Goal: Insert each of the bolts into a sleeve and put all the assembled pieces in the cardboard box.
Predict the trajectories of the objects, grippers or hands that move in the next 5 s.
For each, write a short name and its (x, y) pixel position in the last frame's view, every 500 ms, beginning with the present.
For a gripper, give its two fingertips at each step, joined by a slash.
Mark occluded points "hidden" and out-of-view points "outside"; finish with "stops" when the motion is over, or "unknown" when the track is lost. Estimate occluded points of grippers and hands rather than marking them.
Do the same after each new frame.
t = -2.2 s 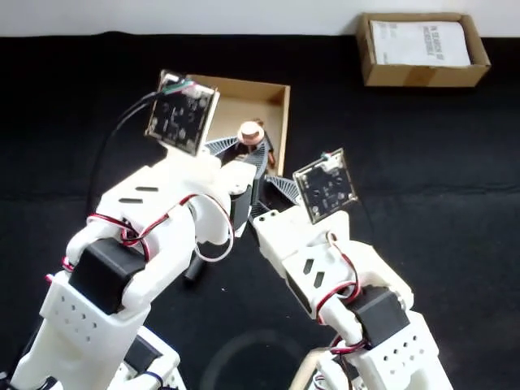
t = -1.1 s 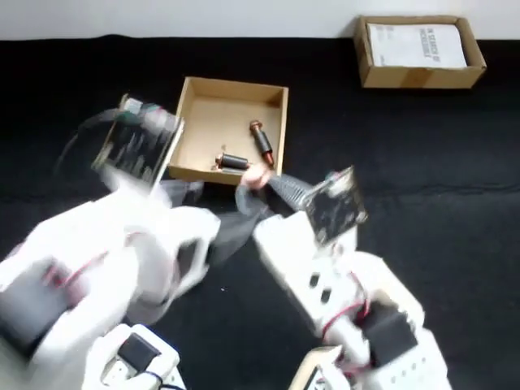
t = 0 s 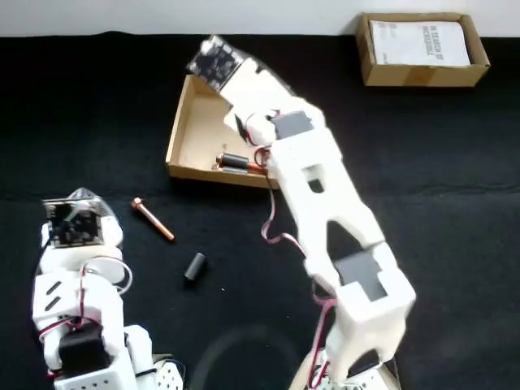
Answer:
left gripper: (80, 190)/(88, 191) (68, 217)/(76, 218) (70, 219)/(78, 219) (71, 246)/(80, 246) (64, 265)/(72, 264) (56, 284)/(64, 282) (50, 299)/(58, 296) (51, 299)/(58, 296) (52, 298)/(59, 294) (50, 295)/(58, 292) (50, 293)/(57, 289)
right gripper: (232, 117)/(246, 106) (228, 152)/(241, 141) (218, 149)/(243, 133) (167, 163)/(186, 146) (177, 199)/(201, 187) (187, 236)/(216, 228) (194, 266)/(226, 261) (184, 270)/(216, 264) (178, 272)/(209, 267) (178, 272)/(207, 268) (183, 271)/(205, 269)

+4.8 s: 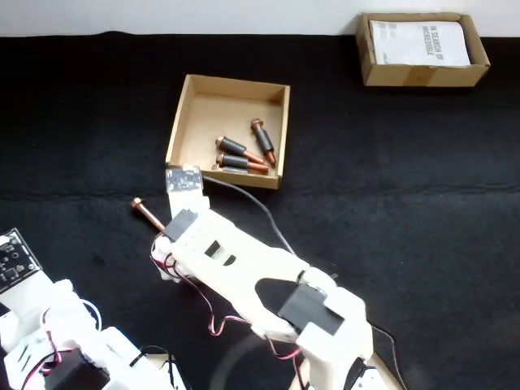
copper bolt: (152, 219) (152, 219) hidden (152, 219) (152, 219) (152, 219) (152, 219) (143, 220) (141, 183) (164, 142) (205, 146)
left gripper: (50, 293)/(58, 290) (49, 292)/(56, 288) (41, 274)/(49, 271) (58, 248)/(85, 243) (99, 234)/(132, 222) (134, 230)/(165, 212) (136, 229)/(163, 213) (130, 224)/(148, 214) (132, 180)/(146, 174) (153, 139)/(170, 137) (194, 143)/(212, 146)
right gripper: (180, 272)/(206, 269) (186, 268)/(202, 269) (167, 221)/(184, 219) (241, 166)/(260, 164) (300, 176)/(319, 175) (337, 218)/(356, 217) (344, 226)/(364, 226) (345, 225)/(364, 225) (334, 208)/(353, 206) (287, 195)/(308, 190) (232, 203)/(254, 194)

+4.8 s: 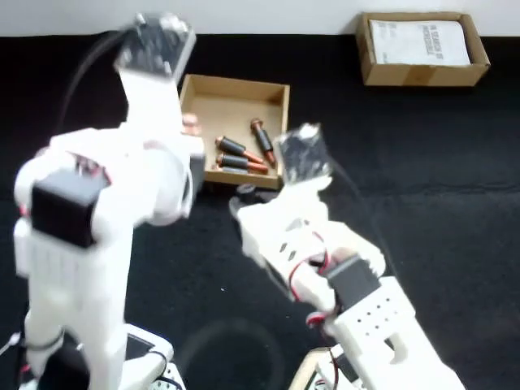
copper bolt: (191, 138) (225, 157) (227, 159) (224, 157) (227, 158) (225, 162) (230, 166) (230, 166) (224, 162) (225, 164) (228, 171)
black sleeve: (246, 195) hidden (235, 201) (238, 202) (240, 203) (239, 203) hidden hidden (236, 207) stops
left gripper: (179, 138)/(197, 140) (216, 151)/(234, 156) (219, 151)/(236, 156) (216, 150)/(233, 154) (220, 151)/(237, 156) (218, 156)/(235, 161) (223, 160)/(240, 165) (222, 161)/(240, 165) (216, 158)/(234, 161) (217, 160)/(235, 163) (221, 168)/(238, 171)
right gripper: (233, 202)/(257, 193) (230, 206)/(250, 196) (225, 207)/(245, 196) (226, 210)/(245, 197) (227, 211)/(246, 197) (227, 211)/(246, 197) (226, 213)/(245, 200) stops

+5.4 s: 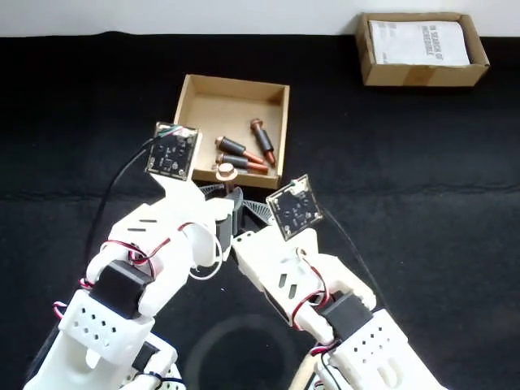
copper bolt: (229, 186) (231, 172) (234, 158) hidden hidden hidden hidden (250, 138) stops
black sleeve: hidden hidden (236, 156) hidden hidden hidden hidden (246, 132) stops
left gripper: (223, 186)/(239, 188) (195, 191)/(208, 195) (167, 197)/(178, 201) (142, 202)/(151, 206) (119, 207)/(128, 210) (96, 212)/(104, 214) (87, 207)/(95, 209) (84, 192)/(91, 193) (98, 198)/(105, 199) (120, 225)/(128, 226) (132, 254)/(140, 255)
right gripper: (226, 214)/(243, 202) (225, 190)/(244, 179) (224, 166)/(246, 157) (225, 153)/(248, 144) (229, 149)/(251, 137) (232, 145)/(254, 129) (229, 115)/(252, 102) (232, 73)/(246, 66) (262, 140)/(271, 136) (310, 240)/(318, 237) (345, 276)/(353, 274)

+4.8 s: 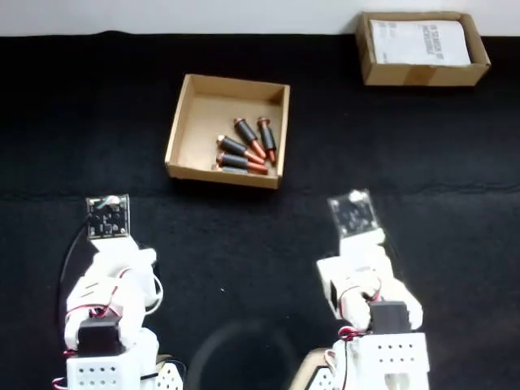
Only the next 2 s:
left gripper: (130, 246)/(138, 247) (134, 266)/(142, 267) (140, 277)/(148, 278) stops
right gripper: (340, 266)/(348, 263) (353, 292)/(361, 291) (362, 292)/(370, 292) stops

